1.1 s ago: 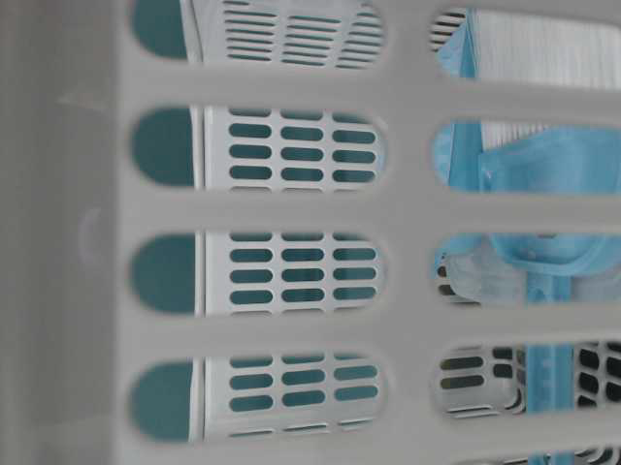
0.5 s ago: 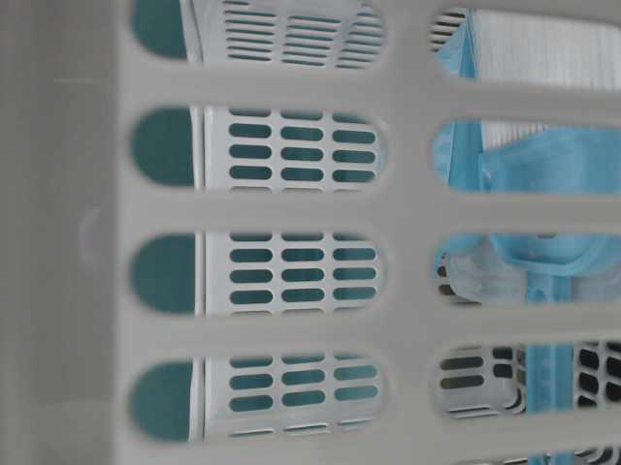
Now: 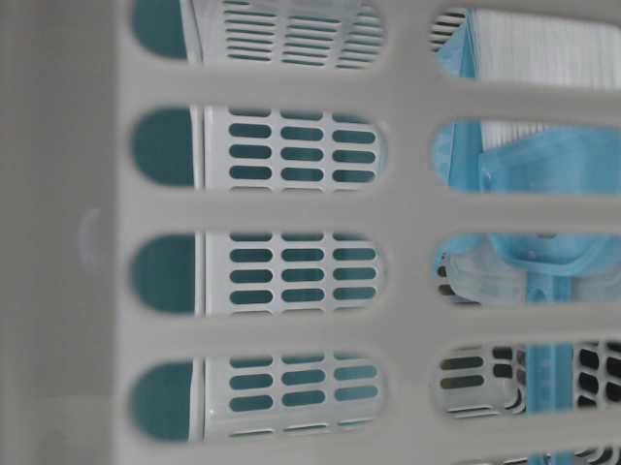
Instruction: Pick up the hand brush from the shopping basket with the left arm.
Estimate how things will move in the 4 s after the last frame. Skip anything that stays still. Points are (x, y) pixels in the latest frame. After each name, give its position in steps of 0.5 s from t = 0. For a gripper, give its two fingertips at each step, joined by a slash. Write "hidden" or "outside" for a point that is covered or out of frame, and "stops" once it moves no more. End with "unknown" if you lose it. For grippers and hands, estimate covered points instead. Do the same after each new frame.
blue hand brush with white bristles: (550, 221) (550, 221) (550, 221) (550, 221) (550, 221) (456, 211) hidden (34, 136) (34, 136)
black robot gripper: outside outside (576, 368)/(561, 434) (592, 367)/(574, 439) (617, 366)/(596, 447) (524, 368)/(509, 397) outside outside outside

